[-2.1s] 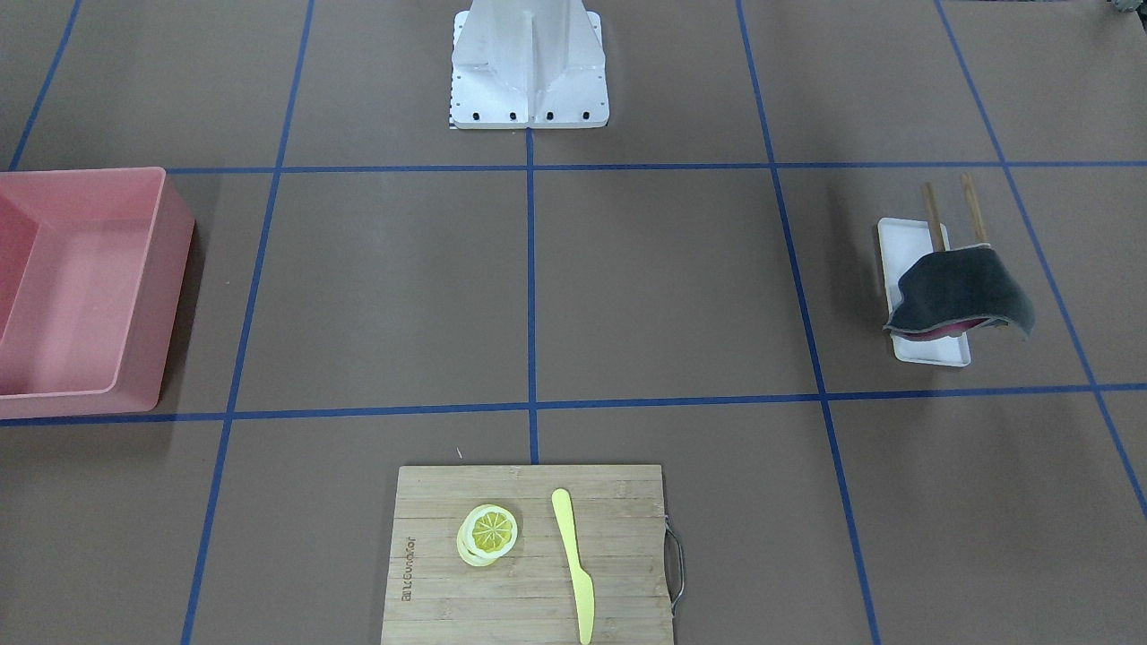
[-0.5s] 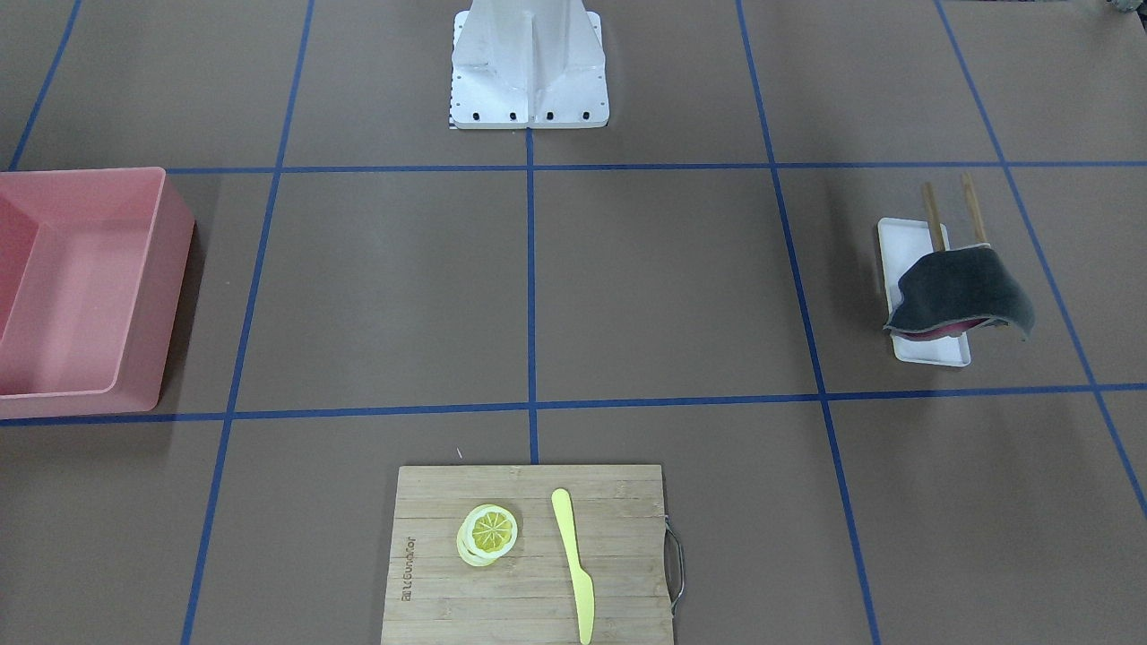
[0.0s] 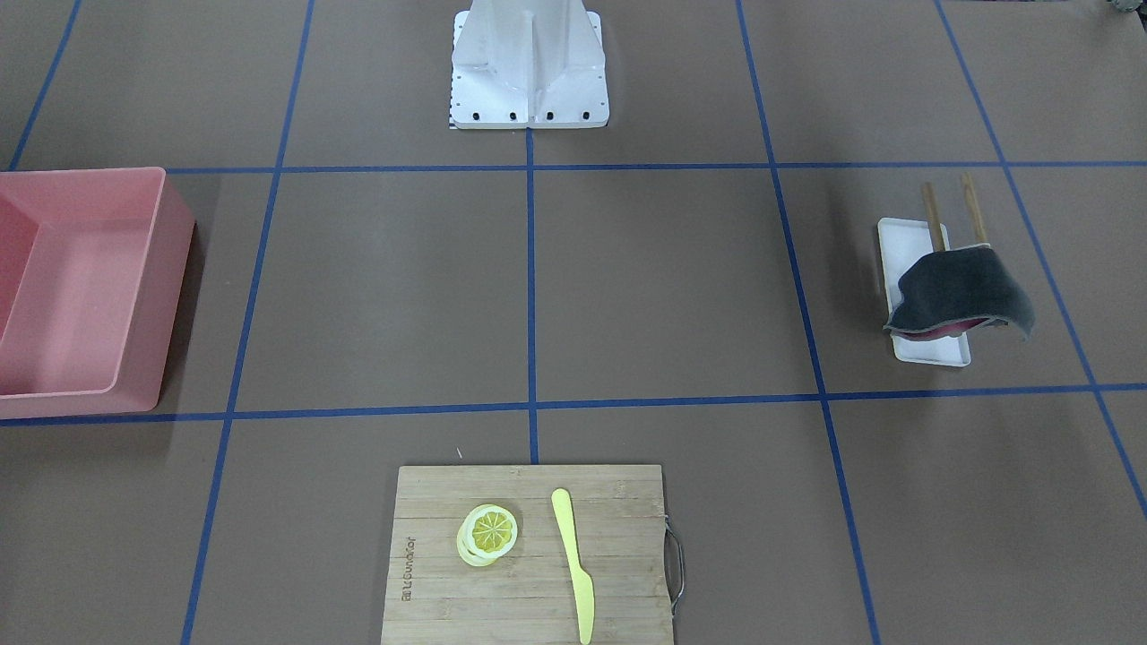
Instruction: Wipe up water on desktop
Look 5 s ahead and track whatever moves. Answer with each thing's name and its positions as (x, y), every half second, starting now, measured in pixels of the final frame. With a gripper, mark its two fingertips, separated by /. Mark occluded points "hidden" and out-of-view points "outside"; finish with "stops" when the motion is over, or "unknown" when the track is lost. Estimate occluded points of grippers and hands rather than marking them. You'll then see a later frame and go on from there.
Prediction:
robot's left gripper: outside outside outside outside outside outside (1113, 272)/(1062, 272) (1090, 302)/(1039, 301) (1066, 308)/(1016, 306) (1048, 310)/(997, 305) (1022, 313)/(996, 310)

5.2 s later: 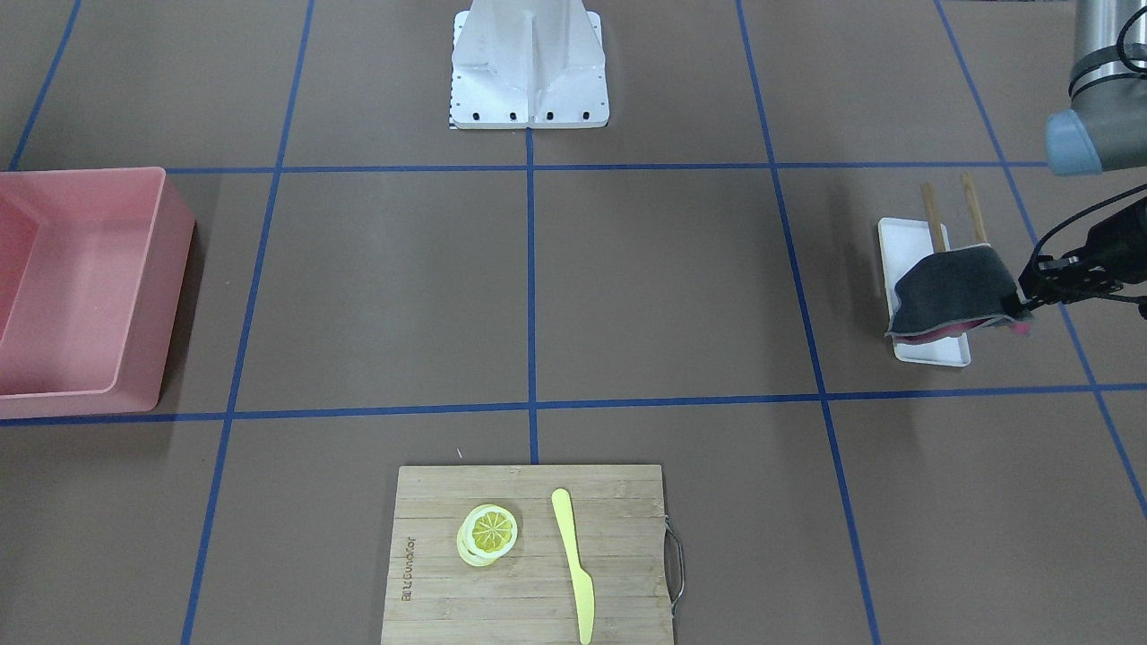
dark grey cloth: (957, 294) (986, 281) (1014, 268) (984, 281) (939, 300) (859, 312) (710, 309) (574, 305) (513, 293) (484, 281) (489, 268)
robot's left gripper: (1013, 311)/(1002, 310) (1013, 294)/(1012, 294) (1077, 264)/(1076, 263) (1111, 258)/(1110, 258) (1087, 283)/(1087, 283) (912, 307)/(912, 308) (751, 310)/(751, 311) (605, 292)/(604, 293) (522, 287)/(521, 288) (493, 269)/(492, 270) (489, 262)/(488, 263)
robot's right gripper: outside outside outside outside outside (98, 258)/(11, 316) (307, 247)/(233, 306) (442, 224)/(380, 274) (479, 206)/(423, 255) (488, 208)/(436, 252) (487, 211)/(440, 251)

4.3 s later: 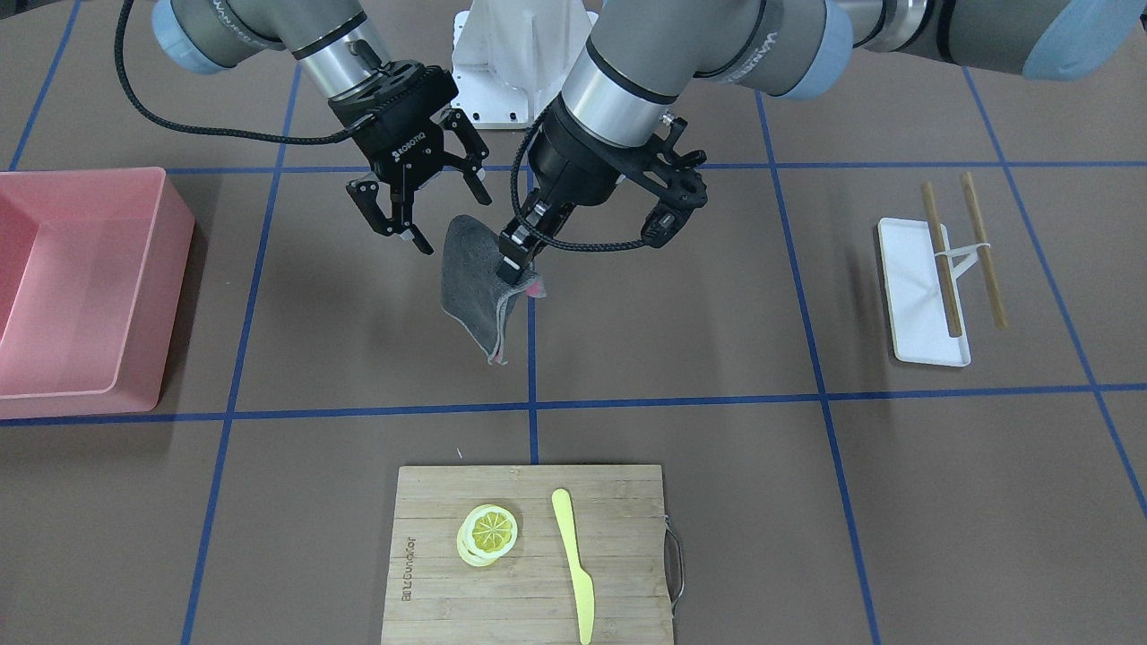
dark grey cloth: (482, 287) (487, 274) (491, 262) (493, 252) (484, 250) (479, 250) (480, 252) (482, 254) (446, 276) (389, 302) (339, 320)
robot's left gripper: (504, 279)/(503, 280) (487, 263)/(486, 264) (501, 261)/(500, 262) (520, 243)/(518, 244) (512, 237)/(510, 238) (505, 236)/(504, 236) (509, 245)/(508, 246) (525, 240)/(505, 254) (612, 221)/(563, 248) (726, 247)/(671, 264) (835, 257)/(774, 268)
robot's right gripper: (486, 207)/(433, 252) (488, 210)/(439, 252) (487, 210)/(438, 251) (487, 211)/(436, 253) (487, 212)/(437, 253) (485, 217)/(444, 251) (469, 236)/(467, 238) (469, 236)/(467, 238) (450, 248)/(448, 250) (357, 285)/(355, 286) (270, 315)/(268, 316)

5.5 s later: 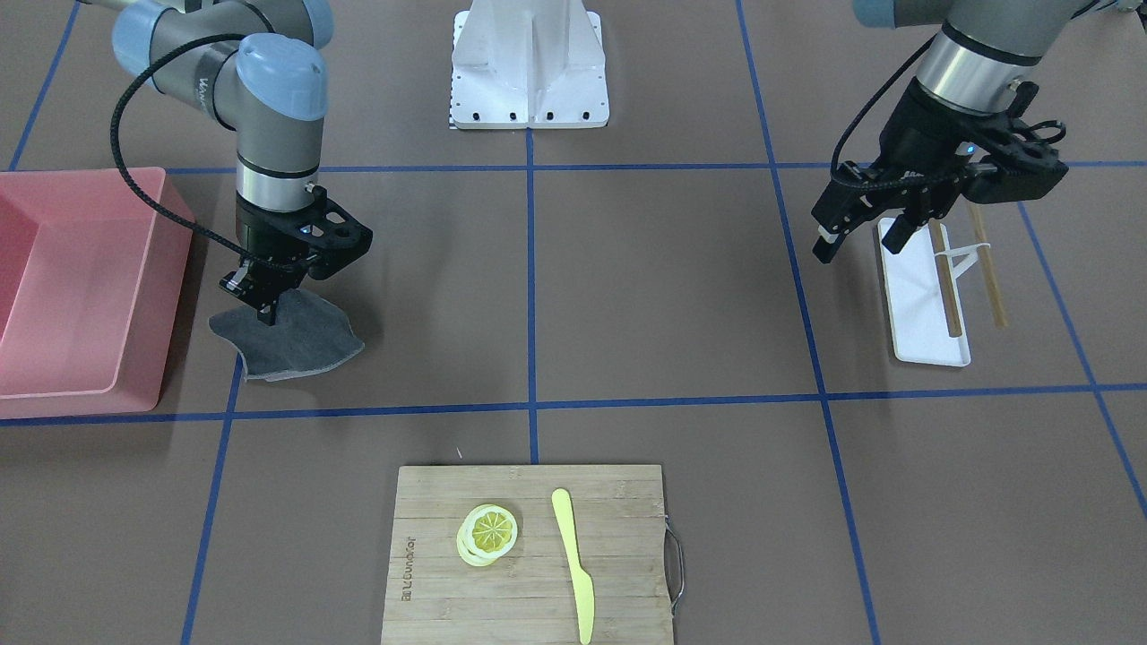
dark grey cloth: (290, 337) (336, 315) (381, 293) (420, 256) (458, 219) (415, 280) (362, 354) (351, 323) (340, 289) (330, 255) (301, 247)
robot's left gripper: (884, 253)/(820, 261) (894, 256)/(830, 265) (904, 259)/(841, 270) (915, 263)/(852, 276) (916, 265)/(853, 278) (913, 265)/(850, 278) (911, 269)/(848, 282) (912, 272)/(850, 286) (918, 275)/(857, 291) (925, 280)/(864, 297) (926, 281)/(866, 299)
robot's right gripper: (271, 321)/(270, 322) (321, 307)/(320, 309) (394, 269)/(393, 269) (441, 210)/(440, 211) (453, 188)/(452, 189) (412, 265)/(411, 266) (329, 337)/(328, 338) (259, 377)/(257, 378) (300, 333)/(298, 334) (321, 236)/(319, 237) (335, 196)/(334, 197)

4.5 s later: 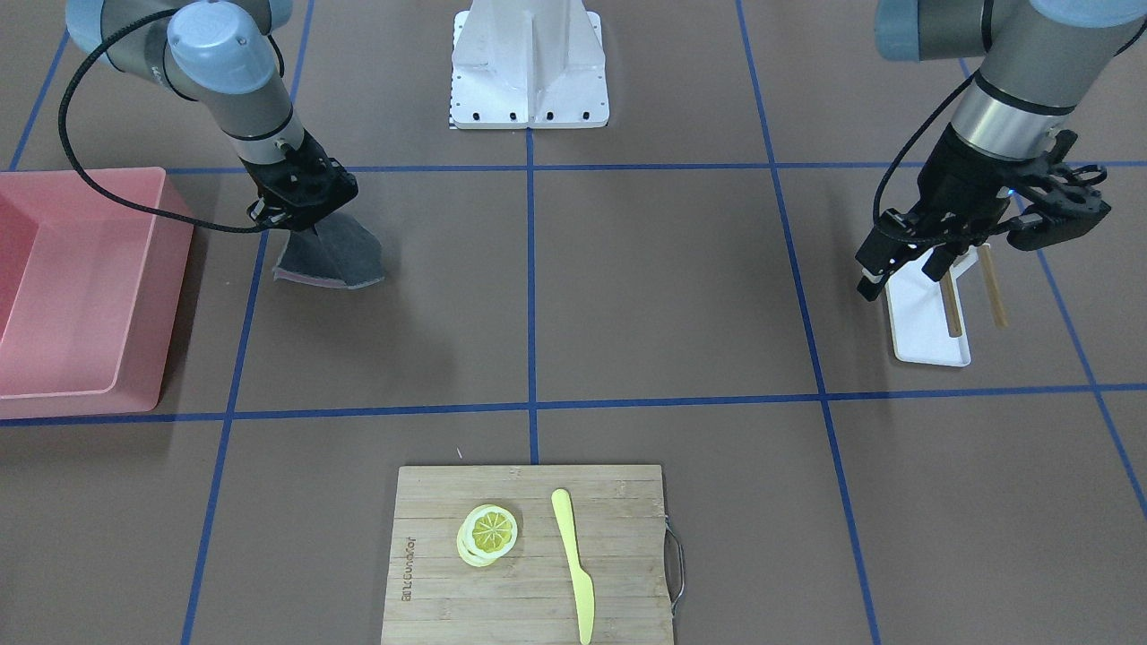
dark grey cloth: (330, 253) (299, 247) (268, 241) (134, 253) (54, 273) (80, 298) (100, 317) stops
robot's left gripper: (925, 280)/(864, 297) (926, 281)/(866, 299) (925, 281)/(865, 298) (924, 280)/(862, 297) (922, 279)/(861, 296) (921, 280)/(860, 296) (950, 271)/(883, 279) outside/(1075, 228) outside outside outside
robot's right gripper: (321, 232)/(320, 233) (335, 195)/(334, 196) (275, 210)/(273, 211) (92, 224)/(89, 225) (31, 230)/(29, 230) (27, 236)/(15, 238) outside outside outside outside outside

